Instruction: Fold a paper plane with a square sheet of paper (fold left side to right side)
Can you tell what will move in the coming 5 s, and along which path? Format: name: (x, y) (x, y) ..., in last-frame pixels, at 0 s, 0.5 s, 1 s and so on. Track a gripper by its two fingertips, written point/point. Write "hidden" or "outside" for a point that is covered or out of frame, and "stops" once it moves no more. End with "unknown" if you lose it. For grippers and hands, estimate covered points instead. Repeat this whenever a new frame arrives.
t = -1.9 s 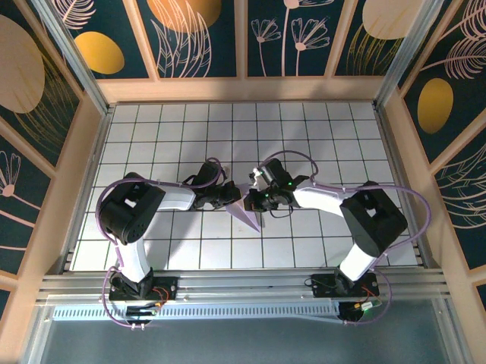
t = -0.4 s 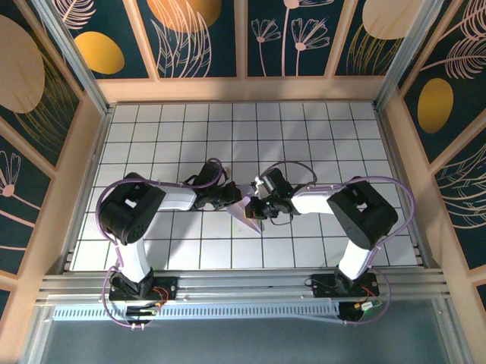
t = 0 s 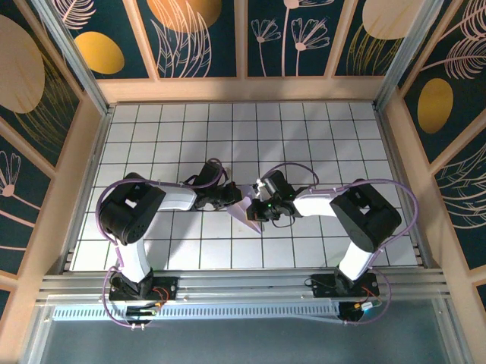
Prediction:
purple paper sheet: (243, 205) (243, 205) (243, 205) (243, 205) (243, 205) (243, 205) (243, 205) (243, 205) (245, 198) (248, 186) (251, 174)
robot's left gripper: (240, 198)/(240, 198) (240, 199)/(240, 199) (240, 199)/(240, 199) (240, 199)/(240, 199) (240, 199)/(240, 199) (240, 190)/(243, 189) (215, 181)/(222, 178) (210, 186)/(218, 182) (210, 186)/(218, 182) (209, 184)/(218, 180) (206, 167)/(218, 160)
robot's right gripper: (248, 218)/(248, 218) (250, 222)/(251, 222) (253, 226)/(253, 226) (255, 229)/(255, 229) (259, 234)/(259, 234) (264, 214)/(271, 215) (248, 200)/(258, 199) (246, 202)/(251, 201) (245, 201)/(248, 200) (246, 203)/(247, 202) (257, 174)/(257, 174)

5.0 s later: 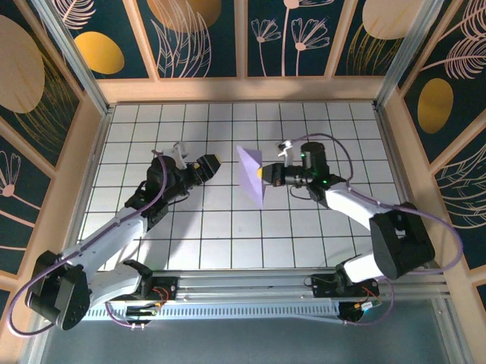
purple paper sheet: (251, 174) (251, 159) (239, 168) (241, 168) (239, 165) (241, 164) (243, 163) (245, 168) (247, 177) (249, 185) (252, 187)
robot's left gripper: (206, 167)/(218, 159) (221, 154)/(227, 151) (234, 159)/(239, 156) (237, 157)/(237, 157) (237, 154)/(237, 154) (239, 153)/(239, 153) (239, 153)/(240, 153) (212, 151)/(221, 149) (171, 162)/(183, 156) (168, 163)/(181, 157) (171, 165)/(185, 159)
robot's right gripper: (258, 173)/(258, 173) (263, 159)/(263, 159) (250, 166)/(250, 166) (248, 166)/(248, 166) (261, 163)/(267, 163) (248, 183)/(252, 184) (248, 171)/(249, 171) (252, 163)/(252, 163) (260, 179)/(261, 178) (259, 194)/(259, 193) (249, 204)/(258, 195)

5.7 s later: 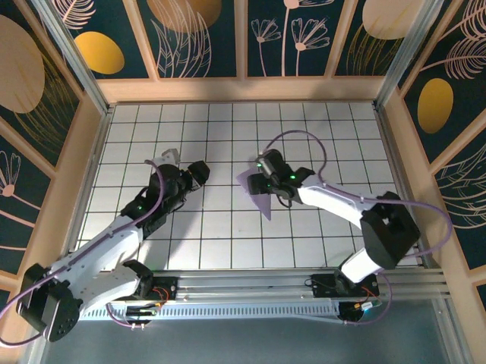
purple paper sheet: (257, 190) (257, 190) (257, 190) (256, 189) (252, 188) (253, 193) (253, 198) (254, 202) stops
robot's left gripper: (192, 171)/(204, 165) (220, 187)/(230, 180) (237, 187)/(245, 182) (248, 183)/(248, 183) (247, 179)/(247, 179) (247, 186)/(247, 186) (245, 190)/(245, 190) (242, 191)/(247, 192) (223, 186)/(234, 187) (254, 208)/(266, 214) (254, 214)/(266, 222)
robot's right gripper: (254, 183)/(275, 180) (280, 175)/(298, 184) (286, 170)/(301, 180) (287, 171)/(302, 182) (278, 181)/(289, 185) (256, 198)/(264, 197) (256, 187)/(261, 186) (259, 186)/(260, 186) (264, 191)/(264, 191) stops

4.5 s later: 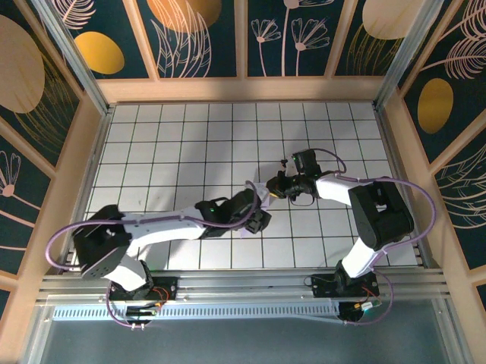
purple paper sheet: (254, 206) (254, 206) (254, 206) (257, 206) (261, 203) (262, 200) (264, 199) (269, 199) stops
robot's left gripper: (254, 208)/(266, 215) (254, 214)/(266, 222) (252, 215)/(259, 220) (254, 215)/(254, 216) (257, 218)/(257, 218) (263, 210)/(263, 210) (265, 209)/(265, 209) stops
robot's right gripper: (265, 191)/(265, 191) (266, 191)/(266, 191) (266, 190)/(266, 191) (267, 190)/(267, 190) (295, 172)/(302, 178) (300, 176)/(308, 182) (282, 186)/(289, 190) (273, 188)/(280, 192) (273, 190)/(279, 194) (271, 192)/(278, 196) (270, 195)/(276, 199)

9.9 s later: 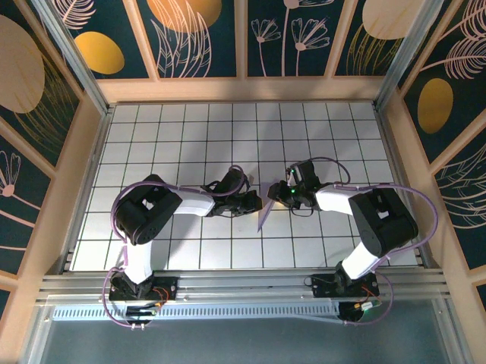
robot's left gripper: (261, 207)/(261, 207) (261, 207)/(261, 207) (261, 207)/(261, 207) (261, 207)/(263, 206) (261, 207)/(262, 207) (261, 207)/(261, 207) (261, 207)/(262, 207) (257, 202)/(261, 200) (263, 208)/(264, 208) (264, 216)/(265, 215) (264, 218)/(265, 218)
robot's right gripper: (269, 195)/(276, 199) (272, 194)/(278, 197) (267, 190)/(267, 190) (269, 197)/(269, 197) (270, 197)/(270, 197) stops

